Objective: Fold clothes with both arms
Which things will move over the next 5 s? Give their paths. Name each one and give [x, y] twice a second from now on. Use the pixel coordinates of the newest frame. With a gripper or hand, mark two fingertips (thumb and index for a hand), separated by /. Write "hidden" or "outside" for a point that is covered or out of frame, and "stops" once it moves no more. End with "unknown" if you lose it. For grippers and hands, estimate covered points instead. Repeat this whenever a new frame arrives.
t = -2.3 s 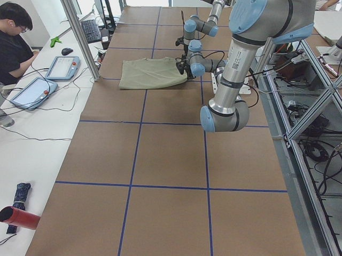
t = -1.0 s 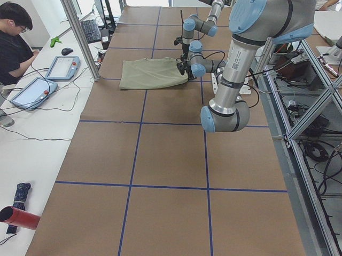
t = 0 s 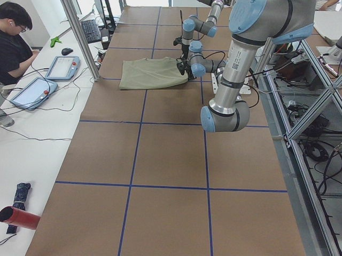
olive green shirt: [152, 74] [154, 74] [157, 75] [160, 75] [162, 76] [159, 76] [156, 77] [154, 77] stops
robot's left gripper: [189, 80]/[189, 79] [190, 79]/[190, 78] [198, 76]/[198, 75] [202, 72]/[202, 71] [187, 72]/[187, 71] [172, 70]/[172, 70] [160, 72]/[160, 71] [151, 75]/[151, 74] [140, 82]/[139, 80] [136, 89]/[132, 79] [136, 89]/[133, 78]
robot's right gripper: [185, 65]/[186, 64] [185, 63]/[185, 63] [190, 60]/[190, 60] [194, 58]/[194, 58] [179, 54]/[179, 54] [161, 52]/[161, 52] [151, 55]/[152, 54] [148, 58]/[148, 58] [144, 63]/[146, 62] [137, 65]/[145, 61] [141, 63]/[148, 60]

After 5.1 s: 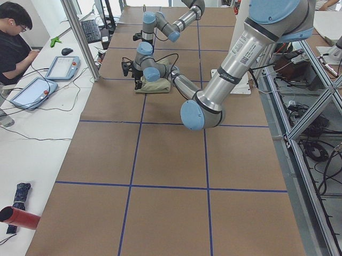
person's hand: [35, 50]/[39, 52] [35, 49]/[39, 51] [35, 47]/[39, 48] [25, 25]/[31, 27] [24, 24]/[28, 22] [23, 22]/[26, 18] [22, 21]/[25, 14] [22, 19]/[26, 14] [23, 18]/[27, 13] [21, 18]/[23, 13] [16, 19]/[15, 13]
robot's left gripper: [136, 89]/[134, 78] [138, 91]/[135, 80] [138, 92]/[136, 81] [138, 96]/[137, 84] [131, 115]/[133, 103] [117, 142]/[126, 129] [122, 163]/[134, 150] [131, 174]/[142, 160] [141, 183]/[150, 166] [148, 186]/[156, 169] [148, 185]/[157, 168]
robot's right gripper: [143, 64]/[150, 60] [154, 74]/[156, 68] [152, 76]/[153, 69] [145, 68]/[146, 61] [145, 49]/[144, 43] [151, 31]/[150, 26] [161, 16]/[159, 11] [166, 12]/[164, 7] [170, 9]/[169, 4] [173, 7]/[174, 4] [174, 5]/[175, 2]

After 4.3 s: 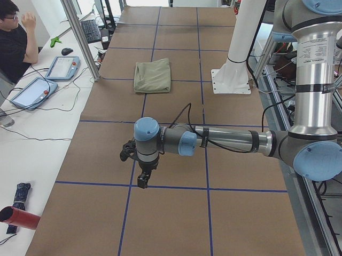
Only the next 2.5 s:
person's hand: [23, 18]/[27, 13] [19, 18]/[19, 13] [14, 19]/[12, 13] [13, 19]/[10, 13] stops

